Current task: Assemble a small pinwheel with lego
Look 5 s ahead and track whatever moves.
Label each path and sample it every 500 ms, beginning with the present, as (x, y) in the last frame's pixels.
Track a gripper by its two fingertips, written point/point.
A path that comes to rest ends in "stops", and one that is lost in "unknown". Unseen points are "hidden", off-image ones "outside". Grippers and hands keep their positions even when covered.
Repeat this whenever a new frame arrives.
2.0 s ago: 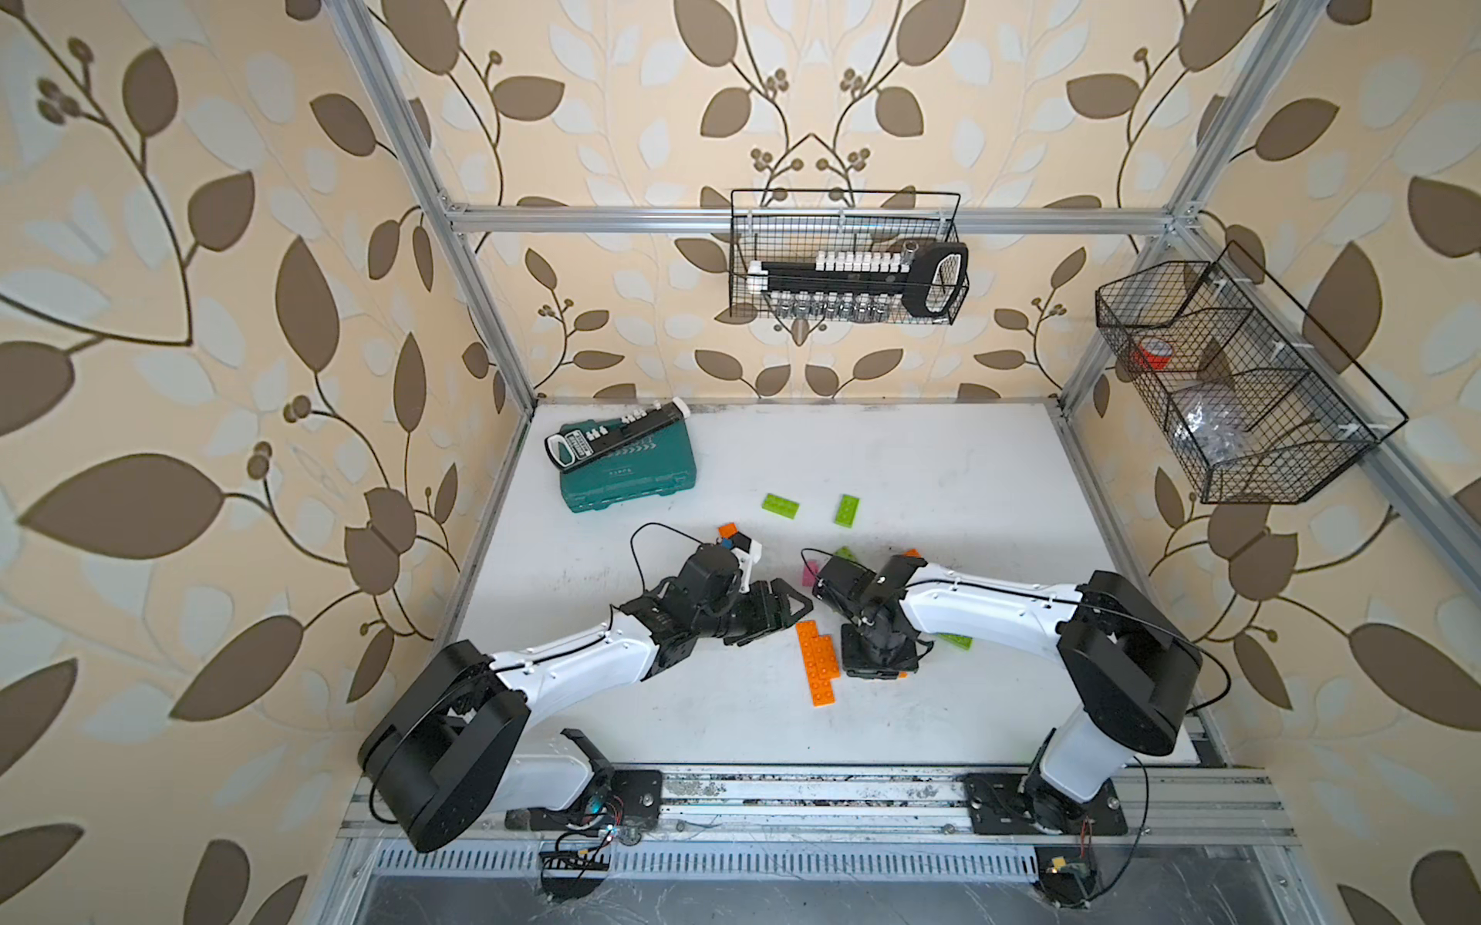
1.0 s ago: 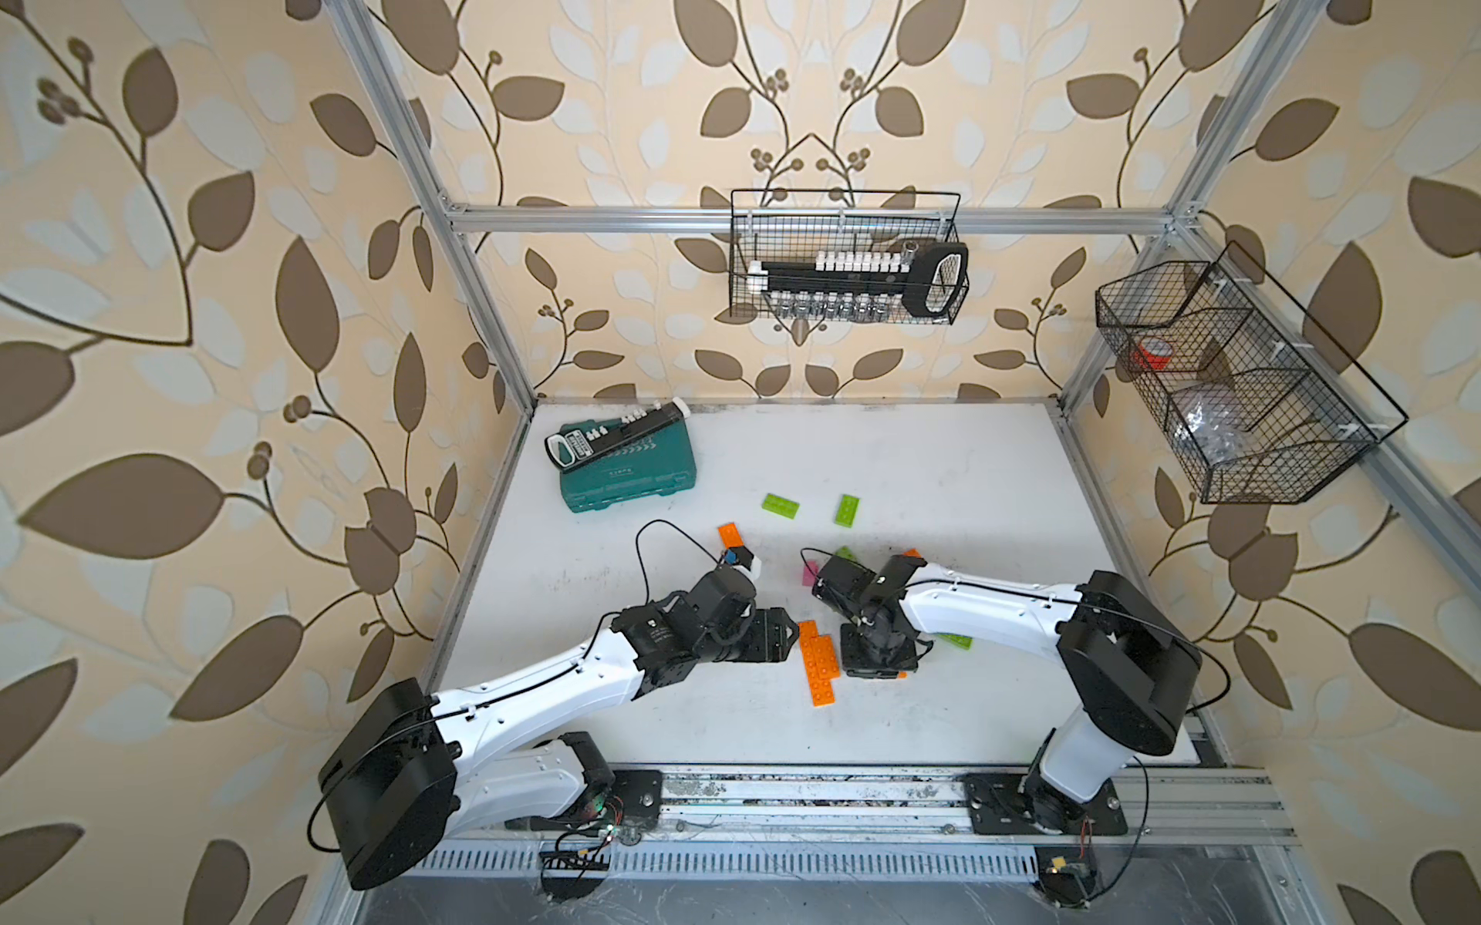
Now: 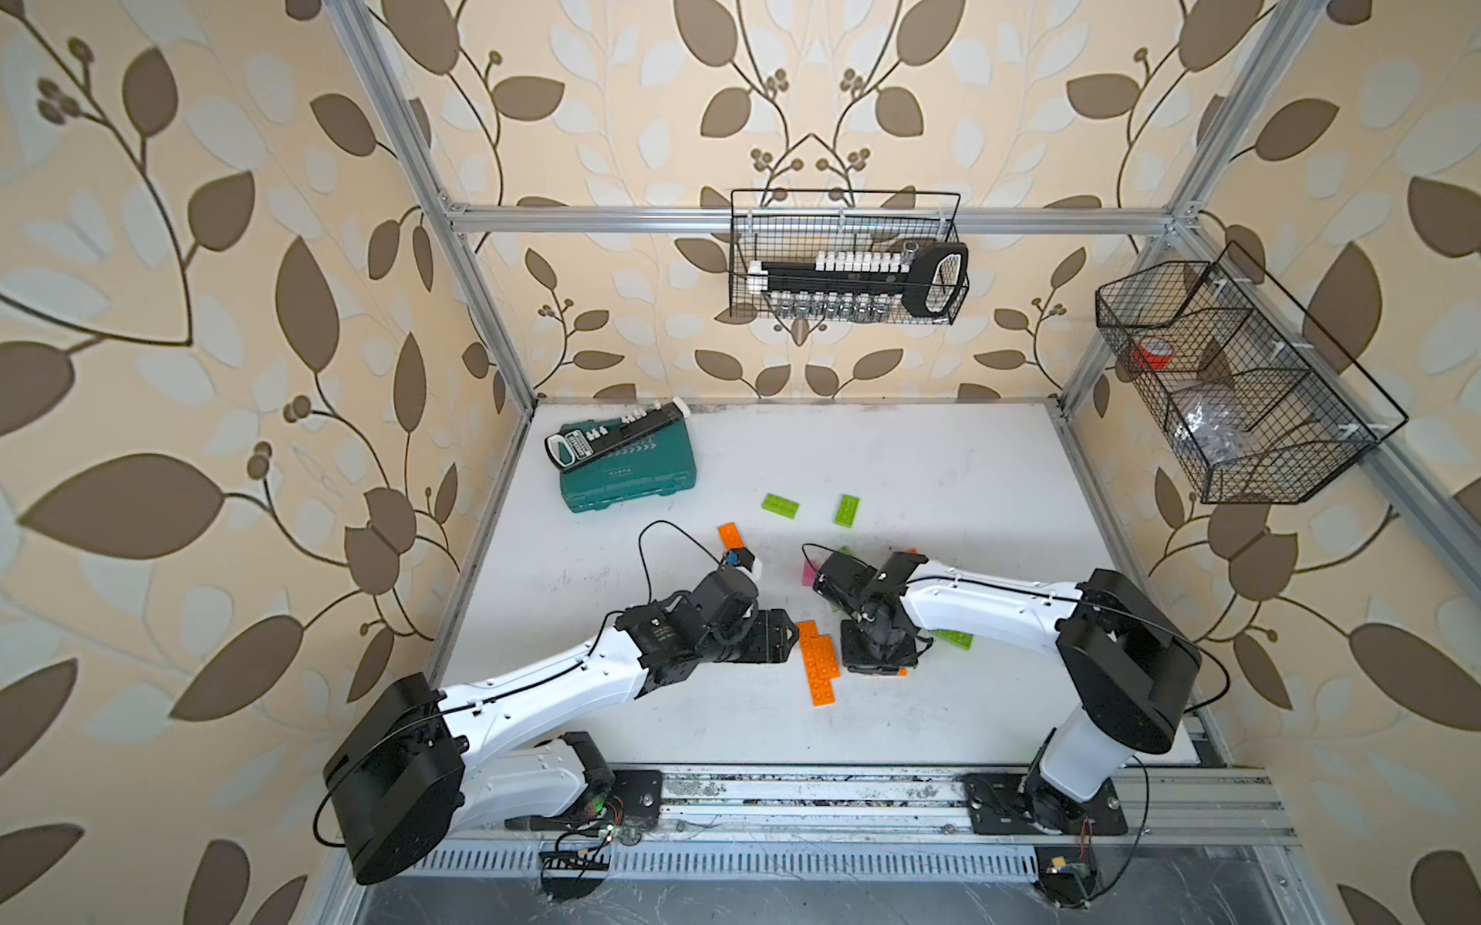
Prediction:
orange lego brick: (889, 668) (886, 668) (886, 668) (882, 662) (859, 629) (826, 624) (828, 624) (828, 624) (831, 629) stops
robot's left gripper: (755, 634)/(797, 634) (755, 634)/(797, 635) (755, 635)/(797, 635) (756, 638)/(798, 638) (748, 618)/(786, 608) (727, 619)/(761, 603) (728, 621)/(762, 605) (728, 622)/(762, 605) (727, 621)/(761, 605) (727, 621)/(761, 605) (727, 633)/(767, 622)
robot's right gripper: (866, 669)/(874, 670) (868, 667)/(875, 667) (869, 666)/(872, 666) (869, 663)/(873, 663) (837, 632)/(840, 631) (809, 627)/(812, 626) stops

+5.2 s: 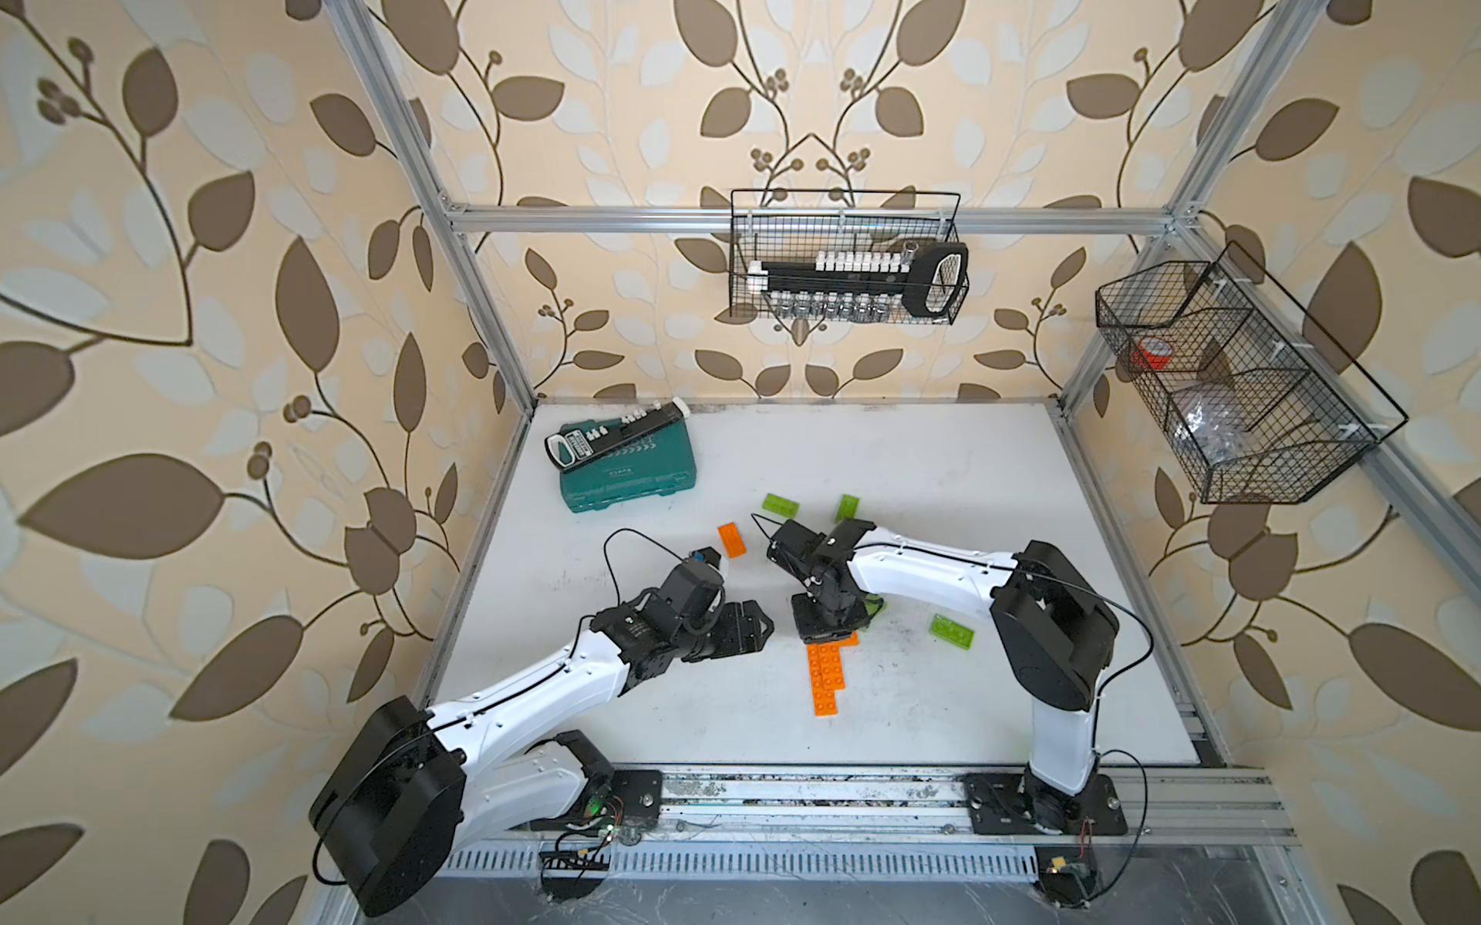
robot's left gripper: (728, 635)/(771, 627) (724, 635)/(768, 627) (787, 605)/(835, 613) (829, 593)/(877, 606) (829, 594)/(876, 606) (827, 596)/(874, 608) (819, 600)/(866, 609) (850, 567)/(897, 579) stops
robot's right gripper: (821, 640)/(825, 639) (817, 635)/(831, 632) (895, 568)/(925, 567) (905, 569)/(938, 568) (906, 570)/(931, 570) (909, 572)/(926, 573) (920, 565)/(936, 567) (924, 572)/(933, 573) stops

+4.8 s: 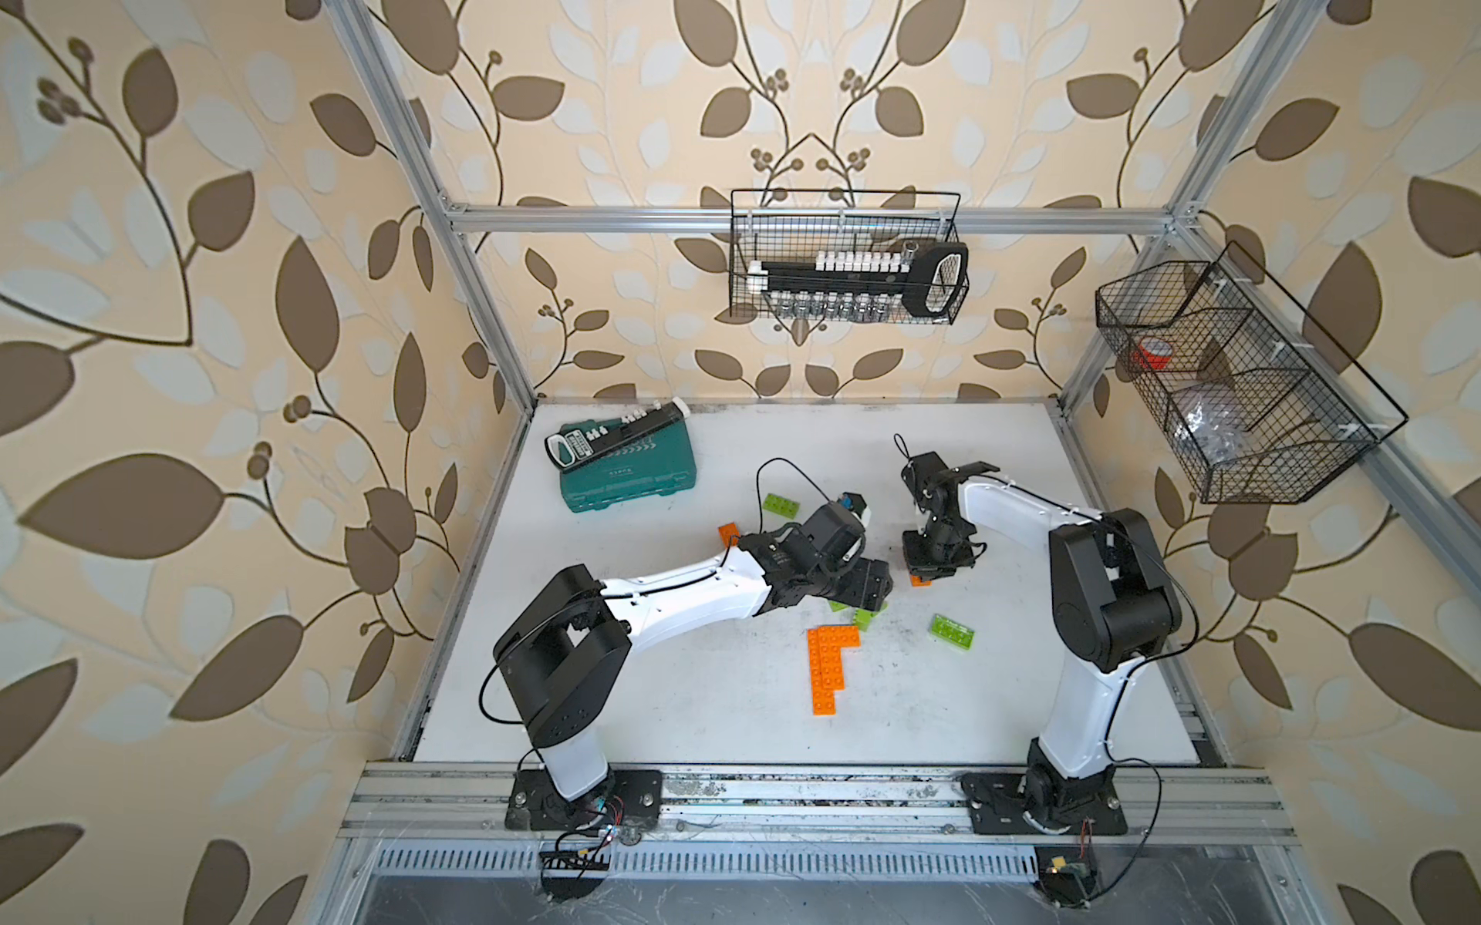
robot's left gripper: (845, 575)/(891, 587) (842, 579)/(888, 591) (816, 579)/(862, 586) (762, 597)/(808, 598) (733, 618)/(778, 613) stops
robot's right gripper: (924, 578)/(928, 578) (925, 578)/(928, 578) (927, 579)/(929, 580) (861, 620)/(863, 620) (813, 642)/(814, 642) stops

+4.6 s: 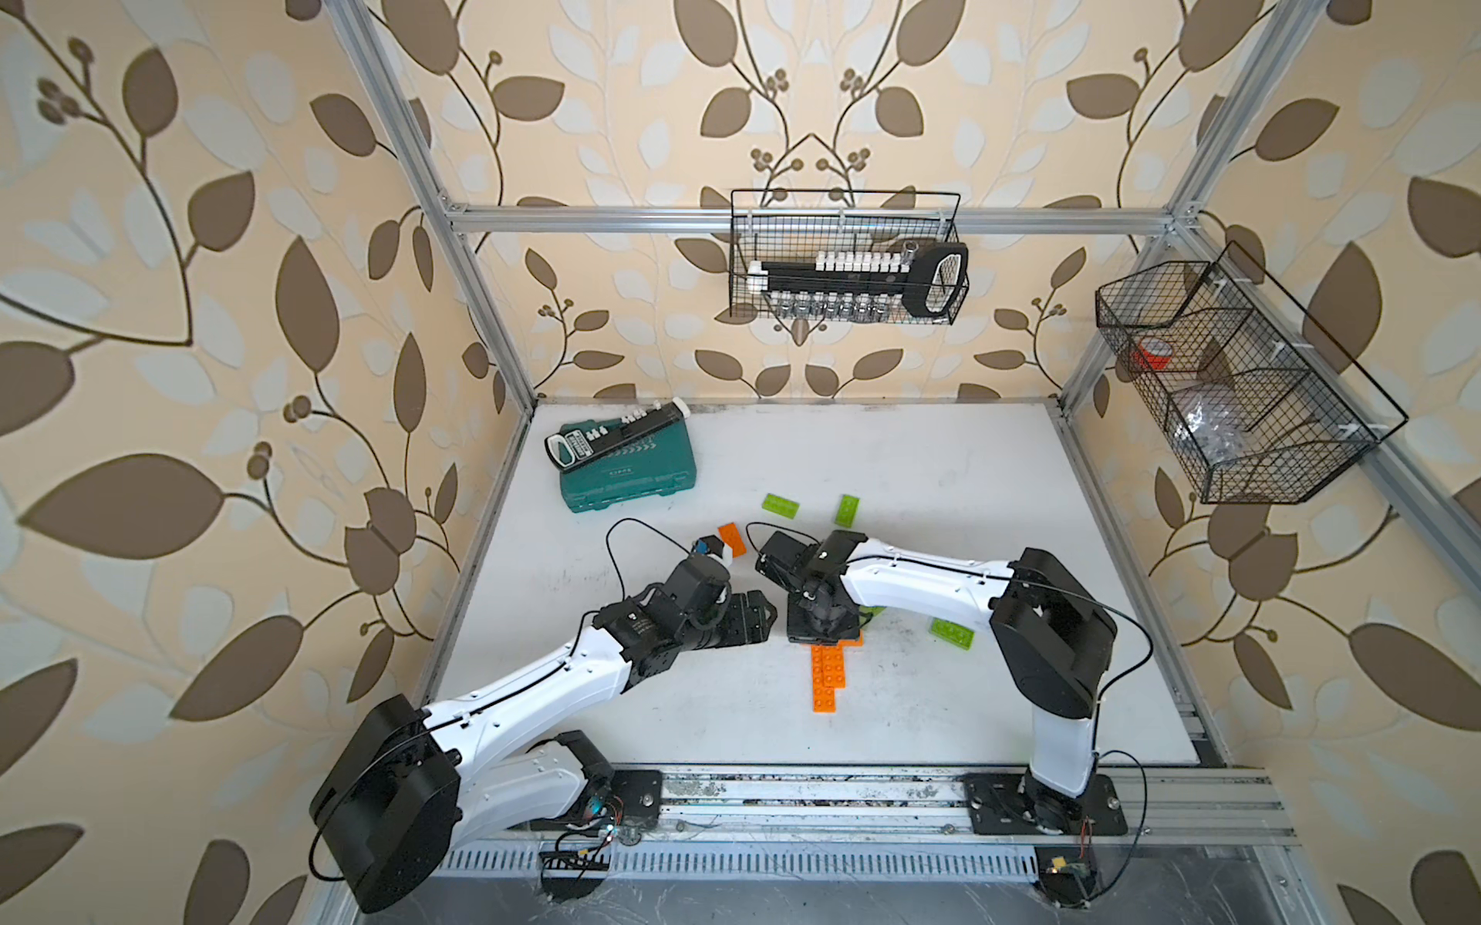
orange lego brick: (731, 539) (731, 539) (731, 539) (731, 539) (731, 539) (731, 539) (731, 542) (727, 547) (720, 556) (746, 525) (782, 483)
robot's left gripper: (730, 619)/(774, 613) (722, 616)/(766, 609) (709, 619)/(754, 609) (694, 620)/(739, 606) (701, 566)/(747, 557) (714, 540)/(748, 538) (717, 547)/(744, 545) (718, 557)/(738, 555) (717, 564)/(735, 562) (751, 510)/(767, 508) (785, 497)/(794, 497)
robot's right gripper: (818, 638)/(819, 638) (812, 648)/(813, 648) (810, 655)/(814, 654) (802, 649)/(812, 648) (829, 602)/(842, 601) (875, 592)/(887, 594) (879, 597)/(893, 599) (867, 586)/(899, 590) (856, 566)/(908, 573) (816, 519)/(841, 522) (786, 482)/(785, 484)

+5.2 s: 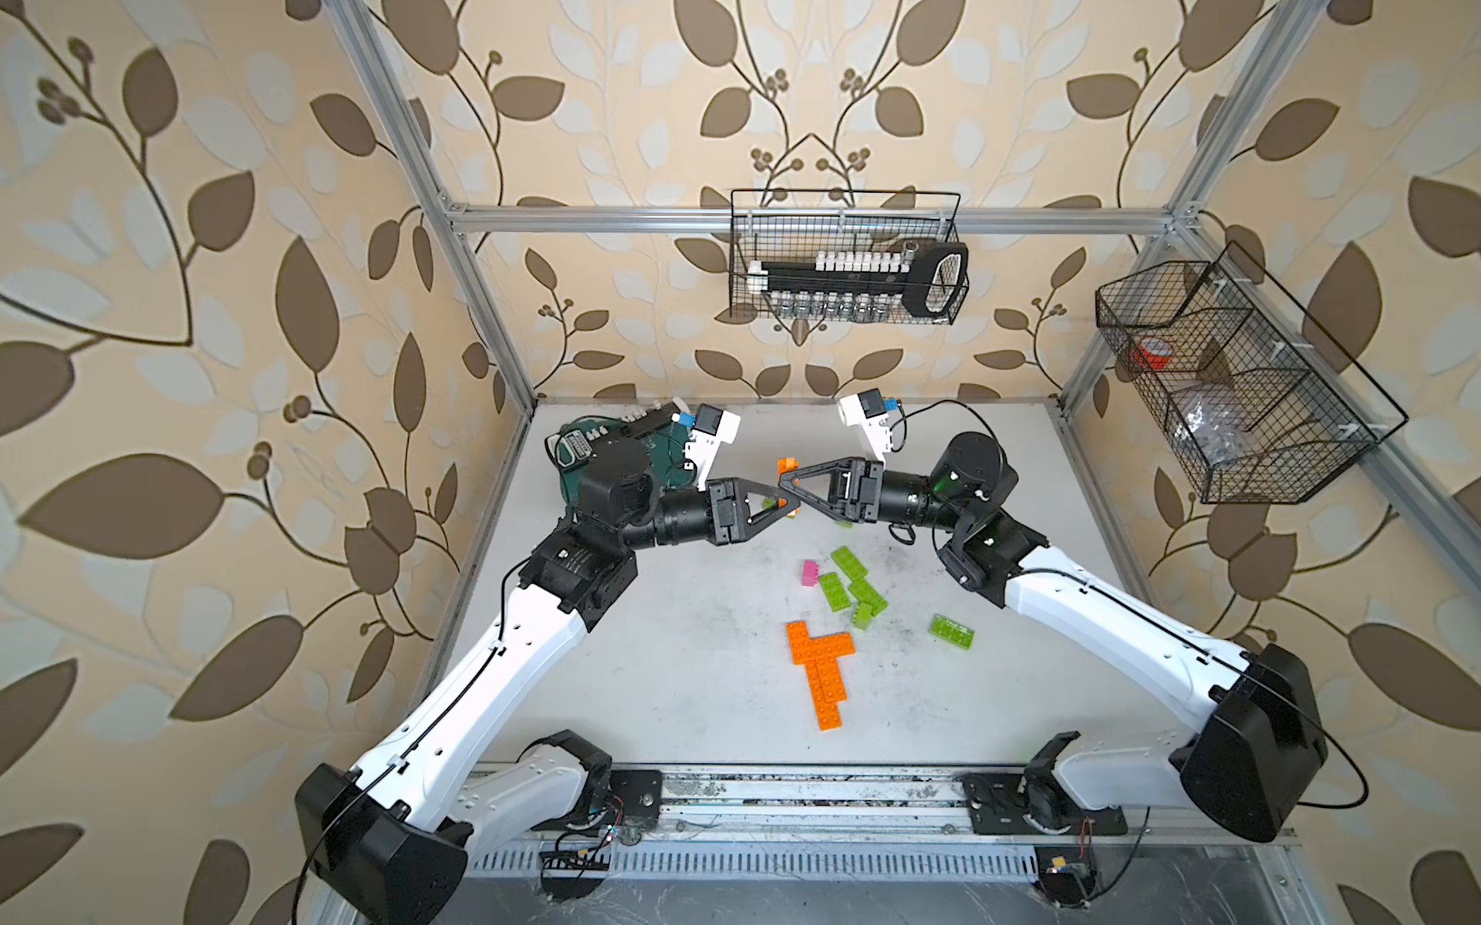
orange lego brick: (789, 486) (789, 486) (809, 498) (772, 632) hidden hidden hidden hidden (768, 698) stops
robot's left gripper: (790, 498)/(799, 499) (792, 501)/(799, 502) (756, 524)/(791, 523) (639, 565)/(689, 536) (623, 576)/(676, 544) (623, 578)/(675, 547) (623, 588)/(676, 556) (692, 637)/(738, 621) (702, 677)/(737, 664) (695, 666)/(729, 651) (695, 667)/(729, 652)
robot's right gripper: (782, 481)/(780, 483) (782, 480)/(781, 481) (802, 483)/(806, 482) (754, 633)/(762, 621) (757, 700)/(759, 684) (762, 708)/(764, 689) (756, 693)/(763, 672) (784, 676)/(813, 670) (793, 706)/(808, 706) stops

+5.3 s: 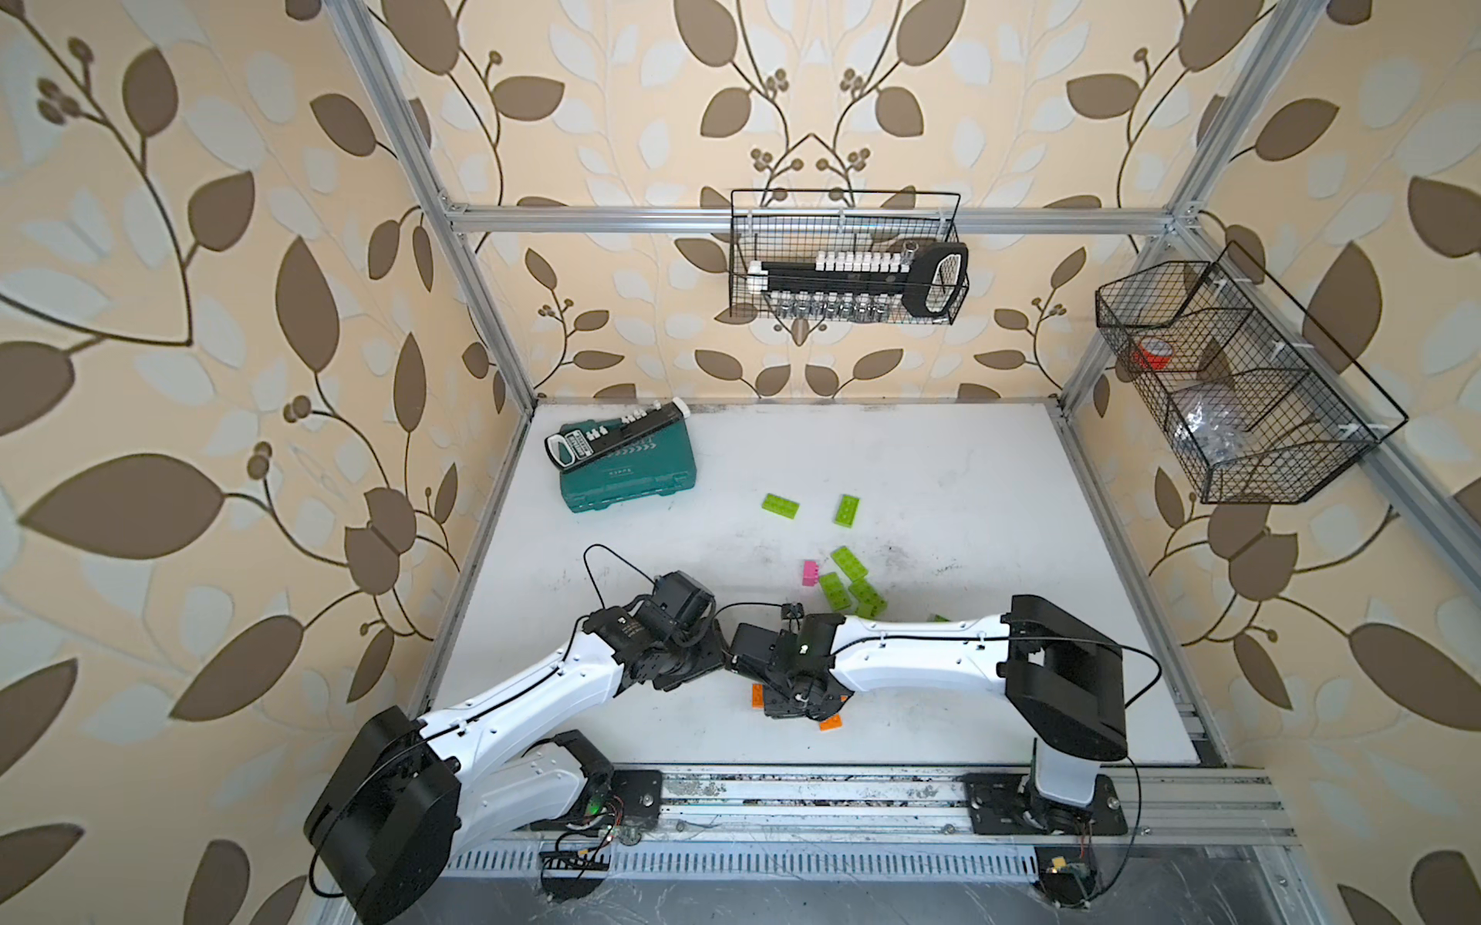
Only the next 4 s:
orange lego brick: (773, 696) (773, 696) (770, 699) (773, 695) (781, 686) (788, 677) stops
robot's left gripper: (694, 666)/(728, 652) (691, 664)/(725, 649) (689, 669)/(723, 654) (693, 685)/(729, 671) (710, 690)/(748, 682) stops
robot's right gripper: (789, 700)/(799, 700) (790, 698)/(794, 698) (789, 699)/(792, 698) (794, 695)/(797, 693) (801, 670)/(805, 669) (809, 671)/(812, 670) stops

